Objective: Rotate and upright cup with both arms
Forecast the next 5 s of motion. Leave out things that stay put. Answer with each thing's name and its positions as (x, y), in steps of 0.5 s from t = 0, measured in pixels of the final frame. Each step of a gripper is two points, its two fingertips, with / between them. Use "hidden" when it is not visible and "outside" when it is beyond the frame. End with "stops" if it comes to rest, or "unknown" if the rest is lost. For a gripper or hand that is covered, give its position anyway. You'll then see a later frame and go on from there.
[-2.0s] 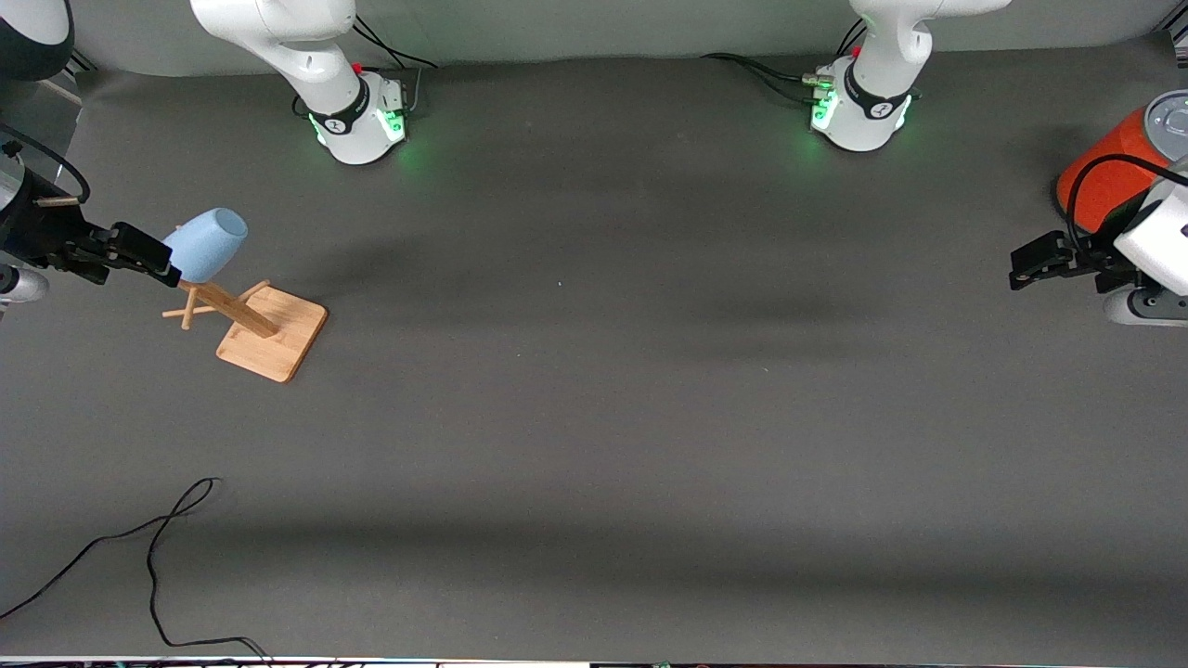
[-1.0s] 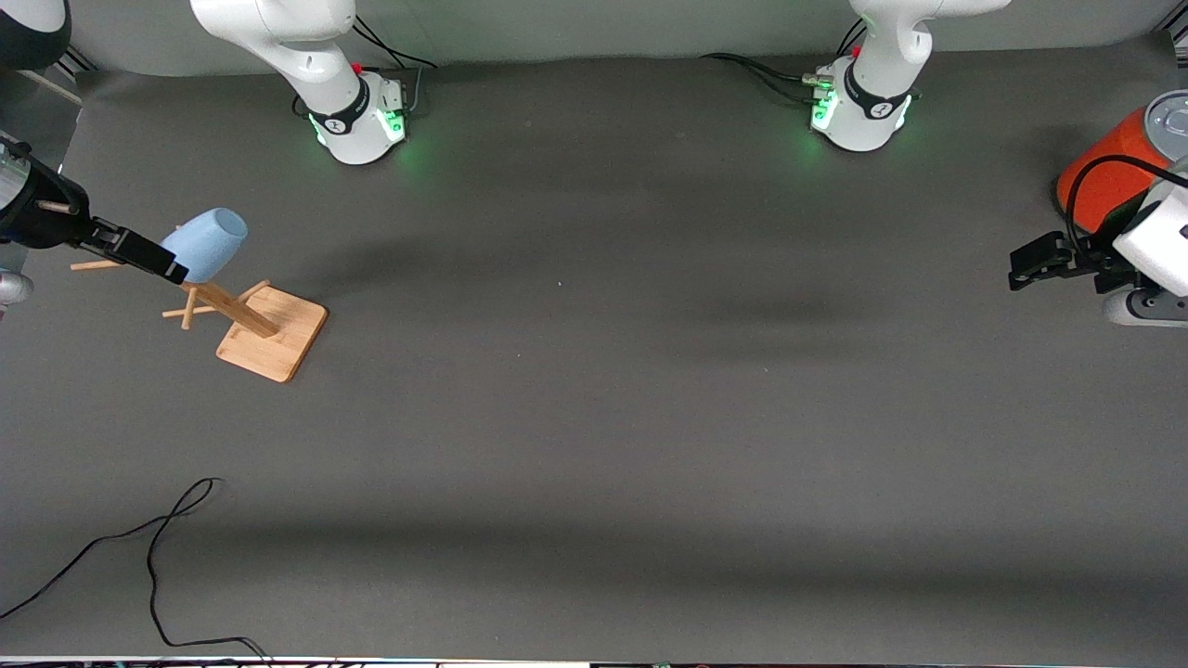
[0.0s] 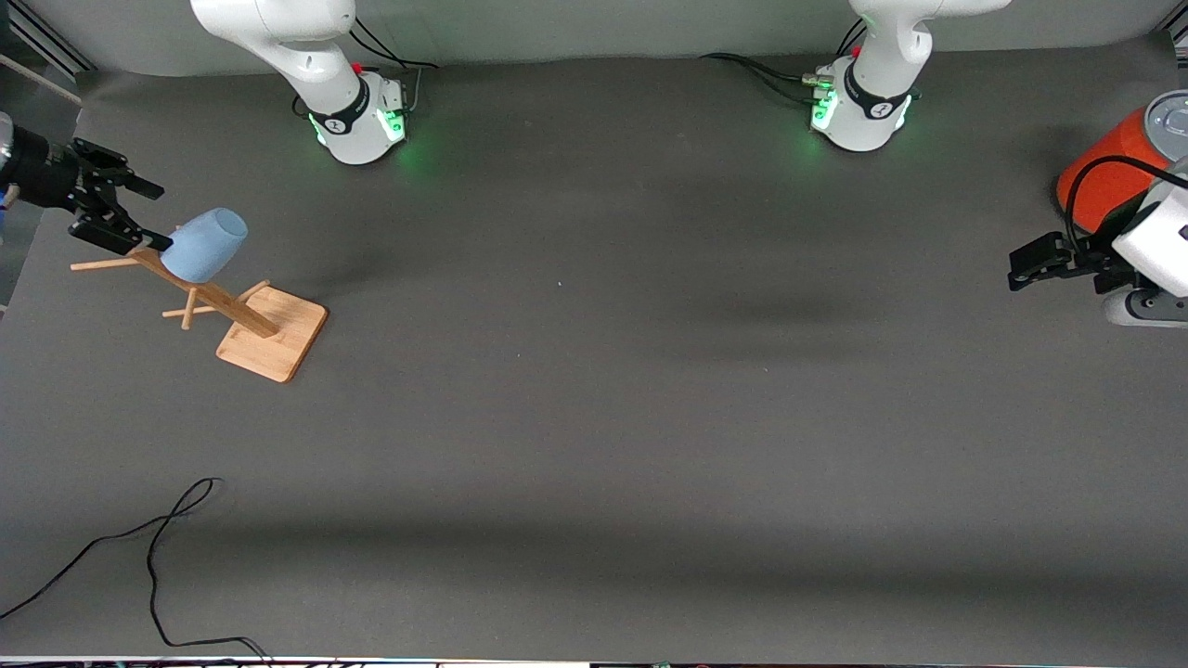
light blue cup: (204, 245) (204, 245) (204, 245) (206, 243) (207, 242) (203, 231) (201, 219) (271, 217) (428, 236) (515, 274) (564, 280)
robot's right gripper: (162, 197)/(170, 245) (185, 207)/(192, 254) (200, 229)/(205, 273) (209, 231)/(214, 276) (217, 230)/(222, 267) (212, 221)/(218, 257) (206, 210)/(208, 246) (274, 207)/(277, 245) (431, 224)/(435, 264) (512, 260)/(517, 301) (582, 275)/(584, 313)

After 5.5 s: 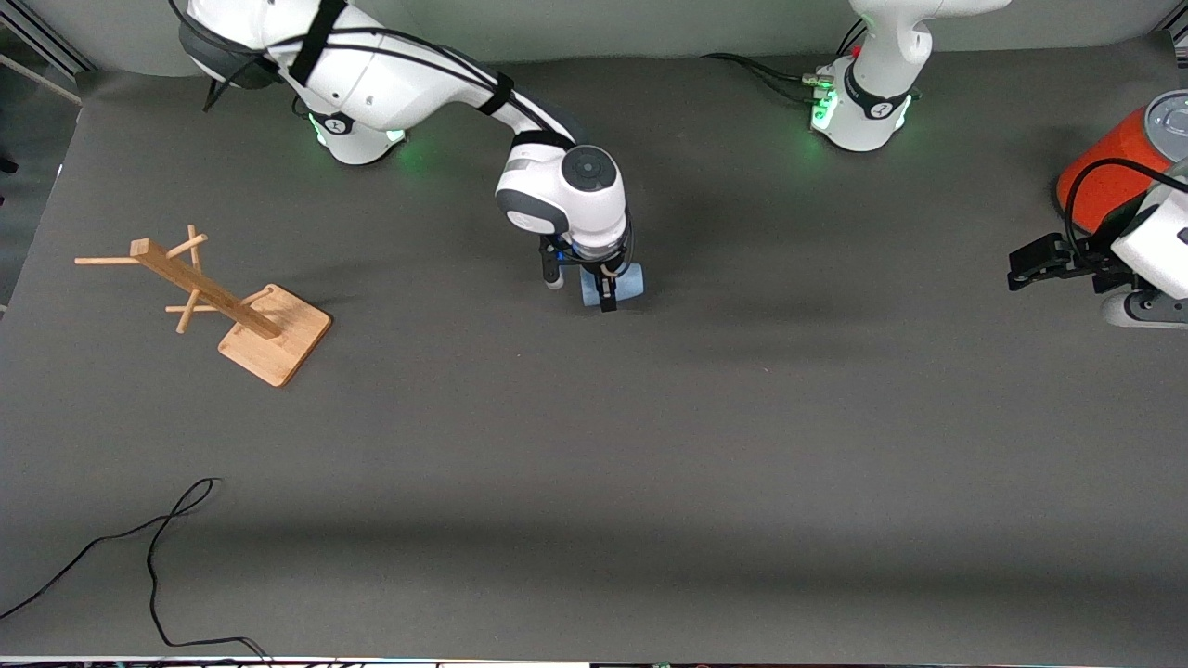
light blue cup: (613, 284) (614, 294) (615, 305) (618, 317) (625, 331) (629, 341) (633, 348) (637, 355) (642, 361) (646, 364) hidden
robot's left gripper: (1014, 284)/(1093, 286) (1013, 283)/(1092, 286) (1013, 284)/(1092, 286) (1012, 283)/(1091, 286) (991, 278)/(1068, 280) (921, 272)/(997, 270) (786, 263)/(860, 252) (678, 297)/(744, 272) (628, 339)/(685, 312) (613, 361)/(663, 337) (621, 371)/(666, 348)
robot's right gripper: (604, 270)/(608, 305) (601, 275)/(607, 316) (605, 278)/(612, 320) (595, 266)/(608, 310) (530, 293)/(556, 337) (406, 331)/(444, 371) (264, 329)/(318, 354) (148, 322)/(208, 330) (143, 324)/(205, 324) stops

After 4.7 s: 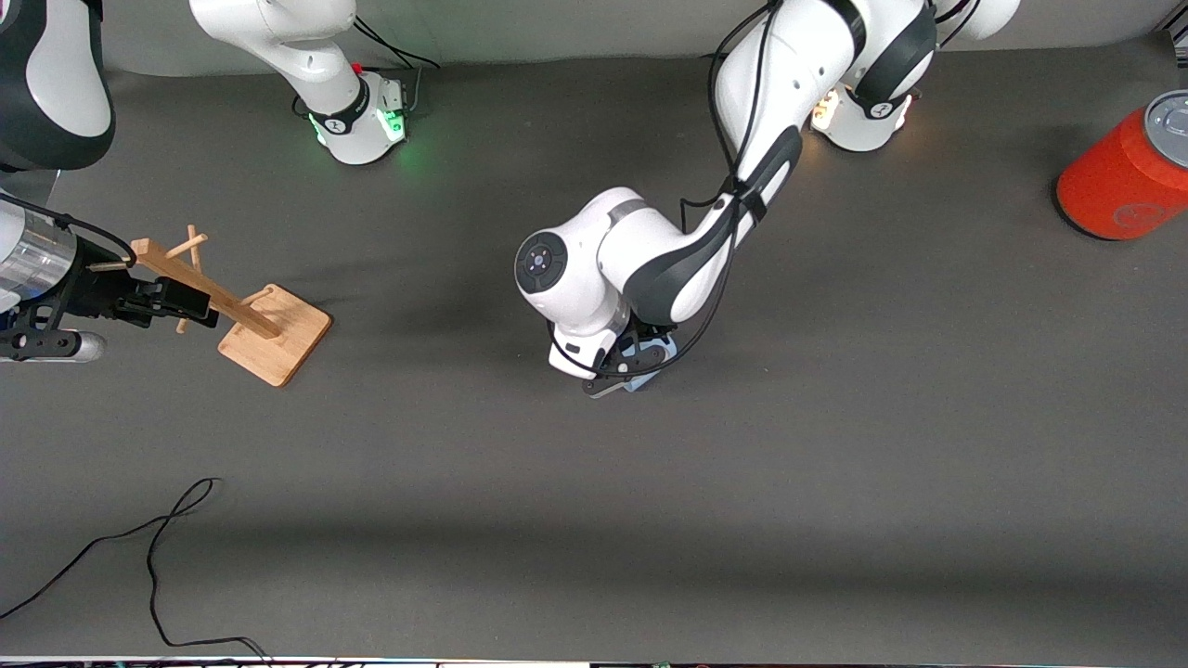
light blue cup: (646, 364) hidden (648, 358) (651, 354) (655, 349) (651, 344) (645, 332) (650, 315) (662, 303) stops
robot's left gripper: (616, 363)/(663, 340) (627, 382)/(671, 357) (627, 367)/(669, 343) (631, 360)/(672, 335) (635, 347)/(669, 324) (654, 333)/(659, 329) (646, 328)/(648, 326) (677, 302)/(681, 300) (680, 297)/(684, 296) (668, 300)/(671, 300) (664, 307)/(675, 305)

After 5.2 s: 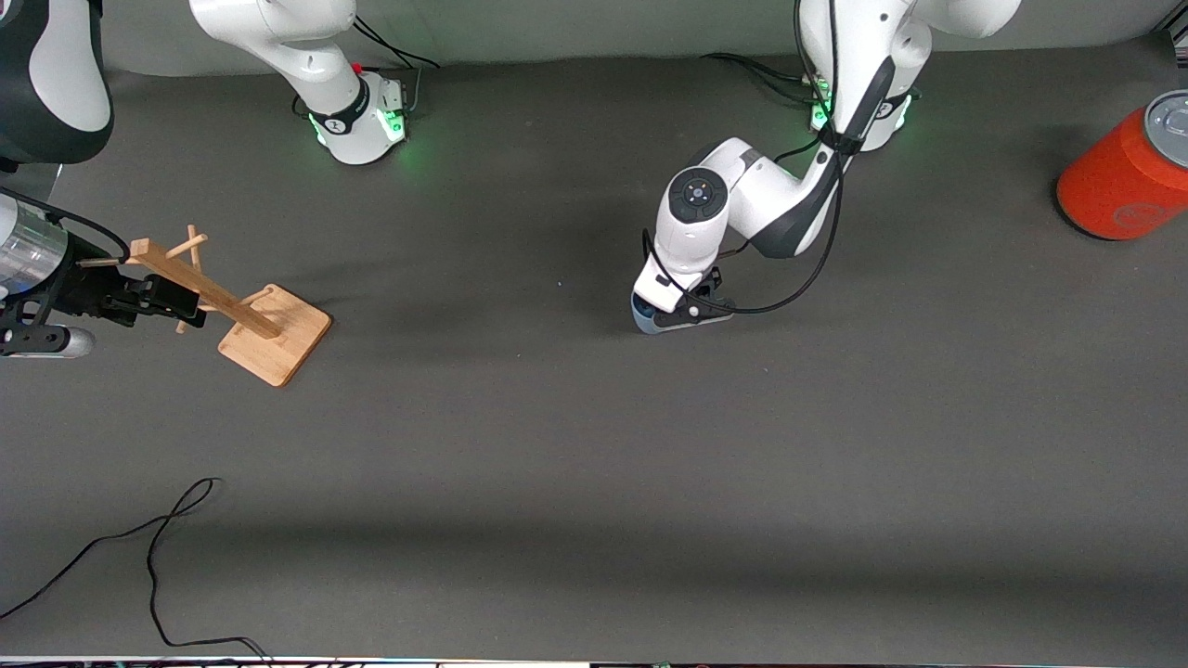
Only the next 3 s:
robot's left gripper: (656, 307)/(685, 301) (672, 262)/(730, 251) (842, 236)/(912, 225) (981, 247)/(1053, 241) (1003, 259)/(1077, 254) (1009, 261)/(1085, 257) (1010, 261)/(1086, 257)

